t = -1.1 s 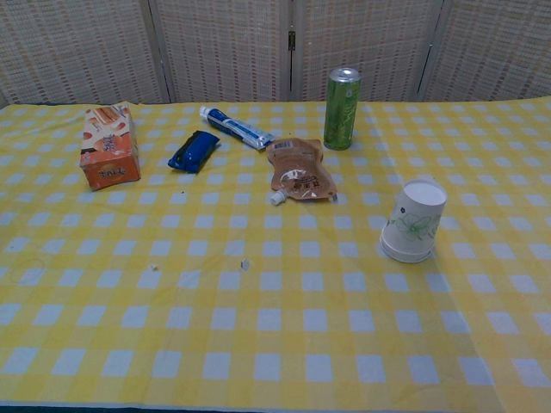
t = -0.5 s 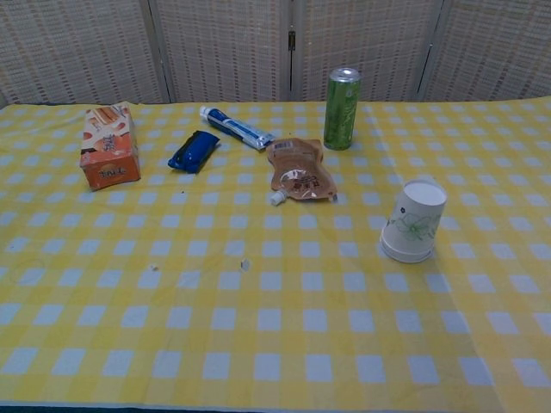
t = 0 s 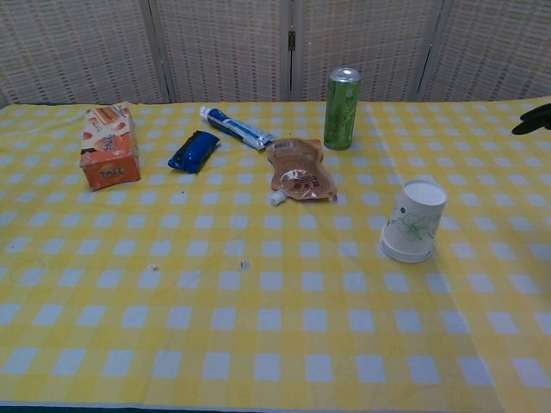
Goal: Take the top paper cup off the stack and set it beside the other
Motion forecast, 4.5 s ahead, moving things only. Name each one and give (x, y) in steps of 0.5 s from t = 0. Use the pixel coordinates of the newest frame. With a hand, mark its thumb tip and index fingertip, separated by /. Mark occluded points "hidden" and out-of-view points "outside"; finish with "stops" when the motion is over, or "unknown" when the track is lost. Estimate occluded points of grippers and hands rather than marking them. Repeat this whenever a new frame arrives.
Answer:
white paper cup with green flower print: (415, 219) (415, 219) (415, 219) (415, 218) (414, 216) (425, 187) (491, 145) (489, 209) (476, 222) (478, 224)
five-fingered robot hand: (549, 198)/(512, 132) (469, 211)/(421, 153) (436, 214)/(399, 173) (434, 209)/(403, 179) (433, 206)/(404, 181) (449, 176)/(418, 149) (525, 134)/(488, 106) (516, 201)/(484, 174) (503, 213)/(471, 185) (507, 210)/(474, 179)

